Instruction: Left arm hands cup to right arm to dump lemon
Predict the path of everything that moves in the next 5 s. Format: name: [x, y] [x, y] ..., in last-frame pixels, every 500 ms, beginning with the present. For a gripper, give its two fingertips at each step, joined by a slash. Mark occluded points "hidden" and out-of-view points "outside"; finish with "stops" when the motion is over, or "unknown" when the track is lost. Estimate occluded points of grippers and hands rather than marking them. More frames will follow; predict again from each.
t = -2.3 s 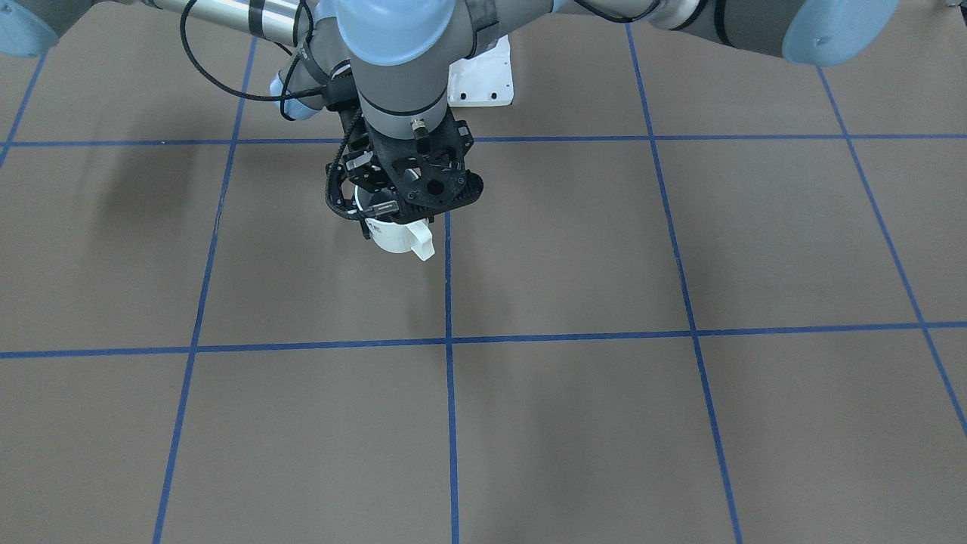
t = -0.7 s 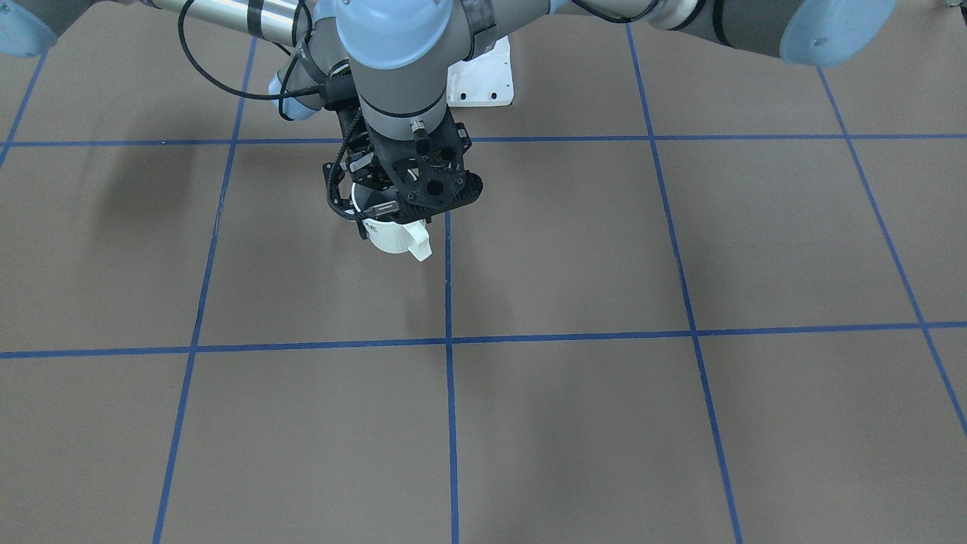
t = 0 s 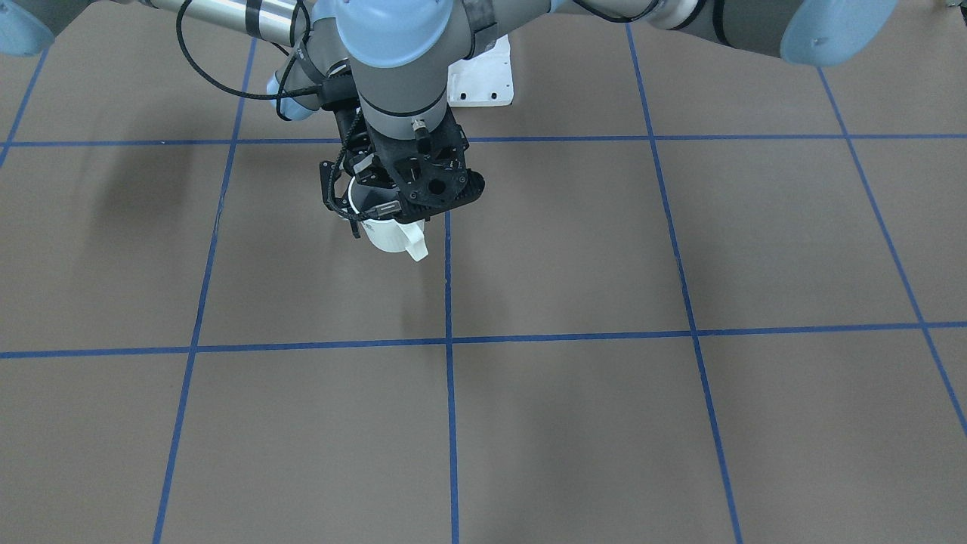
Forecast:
white mug: [388, 222] [390, 226] [392, 230] [405, 242] [480, 268] [592, 300] [716, 299] [778, 283] [802, 265] [809, 250] [800, 241]
robot's left gripper: [415, 189]/[413, 190] [415, 190]/[413, 191] [420, 196]/[417, 197] [435, 209]/[432, 211] [496, 246]/[493, 247] [623, 284]/[620, 285] [759, 287]/[756, 287] [820, 272]/[818, 272] [838, 253]/[836, 253] [846, 236]/[844, 236] [847, 226]/[844, 226]
robot's right gripper: [427, 221]/[359, 237] [428, 218]/[361, 235] [432, 210]/[366, 228] [431, 206]/[365, 225] [420, 211]/[353, 231] [380, 275]/[310, 295] [306, 347]/[231, 367] [214, 361]/[141, 381] [83, 327]/[2, 340] [3, 261]/outside outside

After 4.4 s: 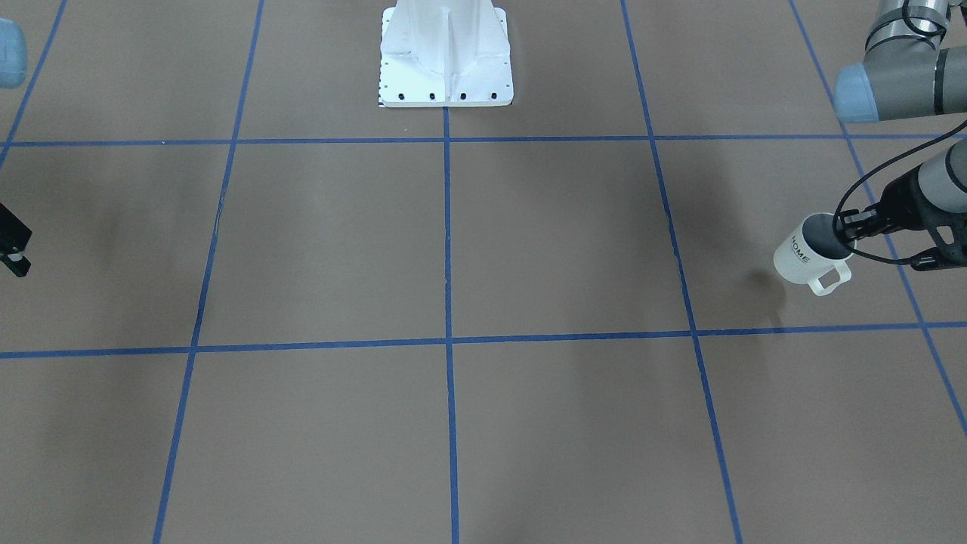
white mug: [811, 252] [802, 243] [793, 234] [790, 231] stops
robot's left gripper: [845, 240]/[842, 240] [848, 227]/[846, 227] [825, 222]/[823, 222] [813, 216]/[811, 217] [814, 214]/[812, 214] [825, 208]/[798, 210] [864, 194]/[811, 193] [949, 209]/[893, 205] outside/[933, 214] outside outside
robot's right gripper: [15, 275]/outside outside outside outside outside outside outside outside outside outside outside

